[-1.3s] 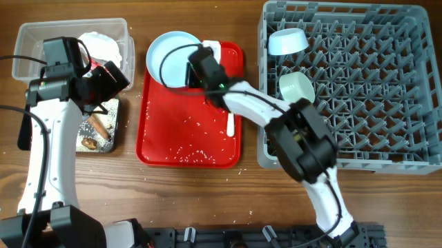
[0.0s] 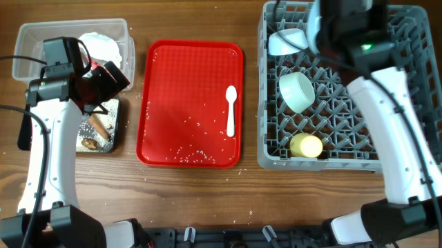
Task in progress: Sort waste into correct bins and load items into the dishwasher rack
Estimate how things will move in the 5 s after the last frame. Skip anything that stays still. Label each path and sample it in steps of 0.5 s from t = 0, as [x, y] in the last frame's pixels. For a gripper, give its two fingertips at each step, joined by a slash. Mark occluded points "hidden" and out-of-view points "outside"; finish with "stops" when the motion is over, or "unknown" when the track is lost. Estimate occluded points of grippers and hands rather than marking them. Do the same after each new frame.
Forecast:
light blue plate: [320, 25] [343, 25] [341, 40] [340, 46] stops
white plastic spoon: [231, 110] [231, 110] [231, 110] [231, 110] [231, 110] [233, 106] [238, 98] [302, 113] [307, 127] [302, 132] [302, 132]
robot's right gripper: [377, 4]/[378, 4] outside [369, 22]/[370, 22] [301, 38]/[337, 31] [214, 90]/[231, 91] [227, 105]/[235, 105] [231, 104]/[232, 104] [341, 108]/[341, 109] [330, 91]/[357, 120] [318, 134]/[359, 140] [314, 108]/[354, 103]

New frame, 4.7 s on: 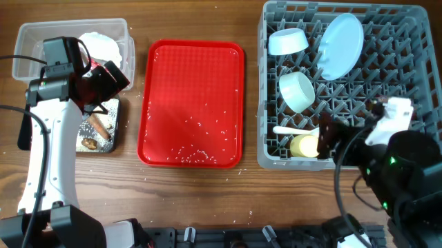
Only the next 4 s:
robot's left gripper: [95, 101]/[123, 79] [95, 101]/[123, 79] [95, 101]/[123, 79] [95, 101]/[123, 79] [110, 105]/[145, 99] [115, 125]/[149, 125] [113, 131]/[146, 127] stops
robot's right gripper: [321, 114]/[365, 118] [308, 122]/[344, 116] [314, 126]/[349, 125] stops

